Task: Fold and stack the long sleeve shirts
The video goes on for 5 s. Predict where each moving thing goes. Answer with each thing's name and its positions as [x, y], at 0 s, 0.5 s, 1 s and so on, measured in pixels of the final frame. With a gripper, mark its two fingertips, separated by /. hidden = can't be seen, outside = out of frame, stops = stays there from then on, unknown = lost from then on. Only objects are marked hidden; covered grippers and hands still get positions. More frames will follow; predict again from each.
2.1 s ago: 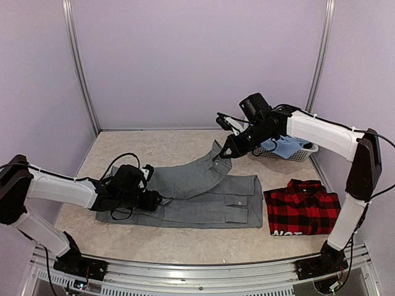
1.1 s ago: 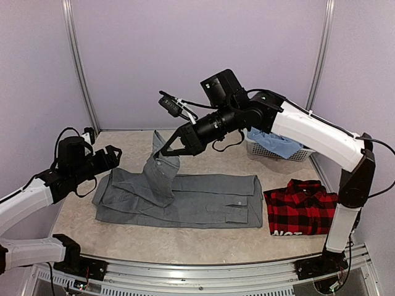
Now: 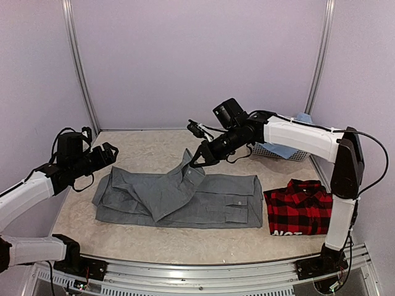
gray long sleeve shirt: [178, 199] [178, 199] [178, 199] [178, 199] [178, 199] [179, 199] [180, 198] [183, 195] [187, 193] [187, 195] [188, 197]
robot's left gripper: [100, 159]/[117, 150] [101, 159]/[118, 150] [102, 159]/[119, 151] [103, 165]/[121, 155] [110, 183]/[127, 173] [117, 197]/[132, 185] [121, 198]/[138, 187] [128, 183]/[145, 174] [138, 168]/[155, 160] [141, 162]/[157, 155] [142, 149]/[159, 143]
robot's right gripper: [190, 166]/[191, 166] [215, 167]/[215, 167] [228, 176]/[229, 176] [242, 186]/[246, 184] [242, 181]/[252, 178] [238, 184]/[249, 180] [239, 190]/[250, 187] [241, 200]/[251, 197] [231, 217]/[242, 213] [220, 234]/[231, 228] [218, 217]/[231, 210]

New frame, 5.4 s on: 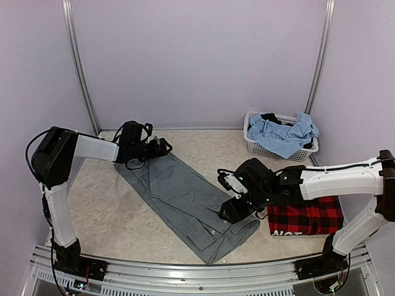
gray long sleeve shirt: [188, 199] [189, 200] [200, 204] [209, 209] [210, 210] [210, 210] [210, 210] [210, 210] [210, 210] [210, 210] [214, 203]
robot's left gripper: [155, 154]/[171, 148] [160, 161]/[176, 156] [176, 160]/[193, 156] [200, 162]/[217, 161] [204, 151]/[220, 149] [179, 152]/[197, 150] [166, 167]/[186, 166] [161, 170]/[181, 168] [150, 167]/[171, 164] [145, 164]/[166, 159] [144, 165]/[165, 160]
robot's right gripper: [219, 216]/[232, 209] [220, 218]/[233, 210] [224, 211]/[238, 204] [228, 210]/[242, 204] [231, 208]/[246, 202] [229, 203]/[244, 196] [213, 186]/[232, 177] [196, 177]/[213, 169] [187, 162]/[202, 156] [191, 158]/[206, 156] [202, 152]/[218, 153]

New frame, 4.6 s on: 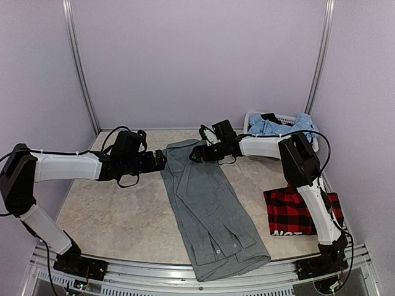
gray long sleeve shirt: [210, 210] [214, 202] [219, 197] [219, 196] [219, 196] [219, 196] [219, 196] [218, 196] [217, 194] [216, 194] [214, 197]
robot's left gripper: [145, 164]/[166, 160] [144, 165]/[165, 160] [143, 169]/[164, 164] [149, 177]/[168, 175] [182, 210]/[195, 230] [196, 232]/[204, 254] [198, 239]/[202, 253] [198, 244]/[198, 244] [196, 233]/[197, 233] [194, 236]/[194, 236] [192, 240]/[192, 240]
robot's right gripper: [191, 158]/[206, 156] [203, 152]/[219, 153] [215, 146]/[231, 148] [219, 138]/[234, 136] [235, 174]/[249, 169] [245, 190]/[258, 186] [249, 196]/[262, 192] [248, 200]/[261, 196] [243, 221]/[253, 210] [234, 249]/[247, 233] [226, 255]/[236, 242]

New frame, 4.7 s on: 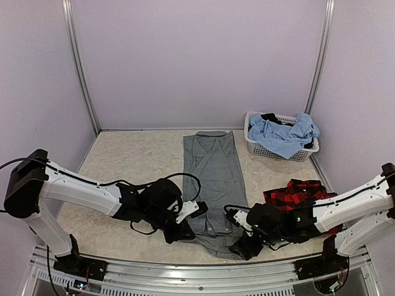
gray long sleeve shirt: [215, 194] [213, 198] [210, 202] [209, 194] [208, 187] [208, 182] stops
robot's left gripper: [194, 237]/[194, 237] [189, 242]/[189, 243] [185, 250]/[185, 250] [184, 236]/[184, 236] [185, 192]/[185, 192] [188, 179]/[188, 179] [182, 177]/[186, 176] [171, 166]/[184, 165] [169, 184]/[183, 183] [172, 193]/[182, 190] [179, 195]/[184, 194]
robot's right gripper: [230, 250]/[244, 234] [226, 257]/[232, 248] [227, 260]/[227, 259] [229, 236]/[230, 236] [227, 189]/[228, 189] [227, 176]/[227, 176] [228, 164]/[233, 161] [233, 176]/[240, 172] [230, 191]/[242, 186] [233, 200]/[246, 198] [233, 205]/[242, 205]

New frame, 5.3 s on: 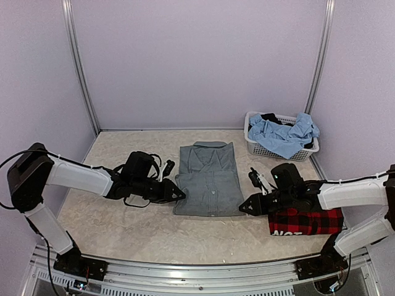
gray long sleeve shirt: [208, 180] [209, 181] [209, 181] [209, 181] [209, 182] [210, 185] [211, 191] [210, 193] stops
robot's left gripper: [182, 197]/[185, 197] [182, 208]/[184, 208] [176, 206]/[183, 205] [174, 205]/[180, 204] [178, 207]/[179, 207] [180, 216]/[180, 216] [180, 223]/[180, 223] [180, 232]/[180, 232] [168, 220]/[184, 225] [181, 196]/[201, 214] [188, 192]/[206, 214]
robot's right gripper: [239, 209]/[244, 208] [244, 217]/[247, 217] [242, 208]/[252, 207] [238, 206]/[241, 206] [240, 210]/[240, 210] [242, 213]/[242, 213] [244, 225]/[245, 225] [245, 226]/[249, 226] [244, 221]/[255, 217] [236, 203]/[250, 198] [228, 209]/[241, 205]

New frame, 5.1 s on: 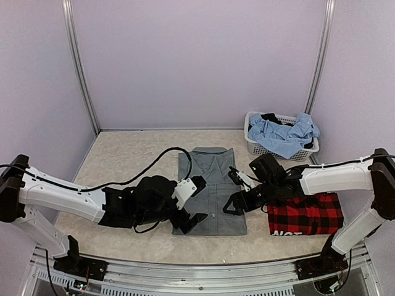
gray long sleeve shirt: [209, 193] [209, 193] [211, 195] [216, 196] [218, 195] [219, 195] [219, 196] [222, 203] [228, 216] [231, 216] [231, 210]
robot's left gripper: [190, 192]/[207, 216] [197, 208]/[206, 236] [212, 219]/[213, 247] [215, 217]/[215, 237] [221, 218]/[220, 236] [223, 227]/[223, 234] [222, 233]/[222, 234] [226, 246]/[226, 246] [234, 258]/[234, 259] [242, 244]/[242, 245] [236, 195]/[236, 195]
robot's right gripper: [224, 211]/[236, 207] [222, 216]/[233, 213] [228, 222]/[238, 218] [238, 221]/[249, 218] [238, 222]/[248, 219] [238, 222]/[248, 219] [240, 221]/[250, 219] [245, 200]/[256, 197] [251, 193]/[262, 191] [258, 181]/[270, 179] [263, 176]/[276, 175]

